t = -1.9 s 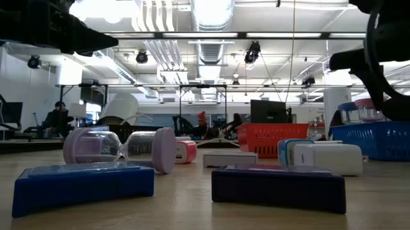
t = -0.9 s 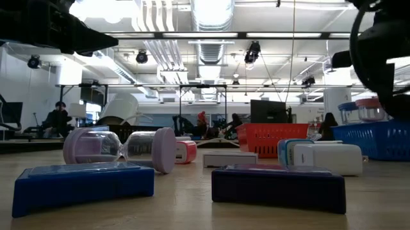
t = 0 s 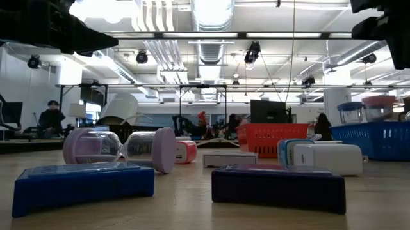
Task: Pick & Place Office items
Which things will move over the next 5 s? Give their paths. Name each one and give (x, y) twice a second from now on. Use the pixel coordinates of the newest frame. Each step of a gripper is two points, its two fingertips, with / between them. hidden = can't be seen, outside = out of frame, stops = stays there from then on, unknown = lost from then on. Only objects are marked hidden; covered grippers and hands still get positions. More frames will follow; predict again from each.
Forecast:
robot's right gripper: (407, 69)/(402, 70) outside outside outside outside outside outside outside outside outside outside

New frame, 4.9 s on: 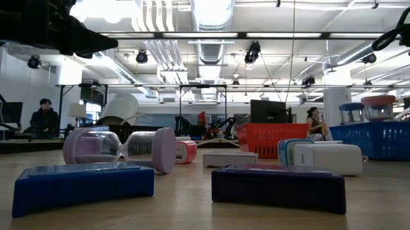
robot's right gripper: outside outside outside outside outside (409, 99)/outside outside (406, 102)/(404, 101) (386, 85)/(383, 86) (378, 99)/(373, 99) (368, 100)/(362, 101)

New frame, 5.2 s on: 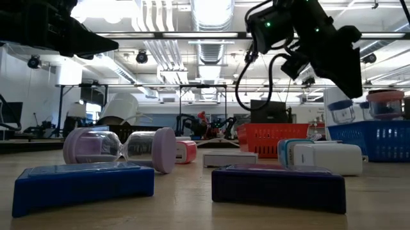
robot's left gripper: (118, 45)/(118, 45) (118, 45)/(118, 45) (118, 45)/(118, 45) (118, 45)/(118, 45) (118, 45)/(118, 45) (125, 37)/(124, 37) (144, 16)/(143, 15) (176, 47)/(176, 47) (212, 100)/(213, 98) (232, 125)/(230, 123) (229, 147)/(222, 149)
robot's right gripper: (359, 96)/(354, 97) (334, 79)/(331, 83) outside outside outside (308, 31)/(308, 31) (302, 41)/(302, 41) (302, 47)/(302, 47) (303, 45)/(303, 45) (303, 43)/(303, 43) (303, 47)/(303, 47)

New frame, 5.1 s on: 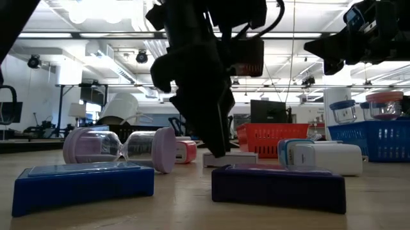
flat white box: (230, 160) (230, 160) (236, 67) (183, 13) (134, 10) (119, 17) (173, 23) (245, 94) (264, 124) hidden hidden
robot's left gripper: (228, 150)/(221, 152) (229, 164)/(222, 169) (233, 125)/(228, 124) (190, 7)/outside (120, 21)/(113, 10) (115, 25)/(109, 13) (174, 33)/(177, 26) (251, 95)/(256, 94) (260, 128)/(264, 128) (254, 98)/(262, 94) (178, 13)/(177, 11)

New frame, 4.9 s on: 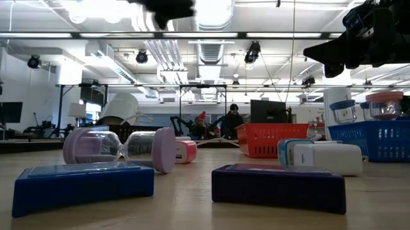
robot's left gripper: (199, 14)/(198, 5) (137, 26)/(137, 26) (126, 48)/(126, 48) (121, 51)/(121, 51) (121, 52)/(120, 52) (121, 50)/(121, 50) stops
robot's right gripper: (303, 53)/(303, 53) (303, 52)/(302, 52) (303, 52)/(302, 52) (302, 47)/(302, 47) (277, 46)/(277, 46) (217, 69)/(218, 71) (176, 113)/(186, 118) (166, 111)/(188, 121) (170, 125)/(192, 133) (169, 140)/(190, 142) (171, 140)/(189, 140)

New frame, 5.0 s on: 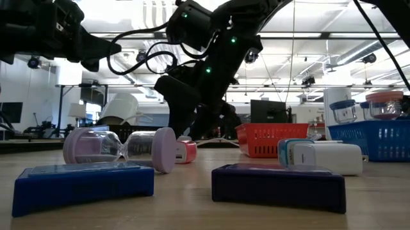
small white box: (183, 146) (180, 131) (167, 44) (243, 0) (299, 4) (313, 13) (289, 30) (221, 39) (171, 69) (130, 93) hidden
robot's right gripper: (171, 140)/(189, 140) (174, 133)/(184, 132) (167, 35)/(174, 45) outside outside/(298, 9) outside/(315, 15) (298, 17)/(294, 31) (216, 33)/(219, 39) (148, 57)/(150, 60) (129, 92)/(133, 94) (130, 116)/(135, 116)

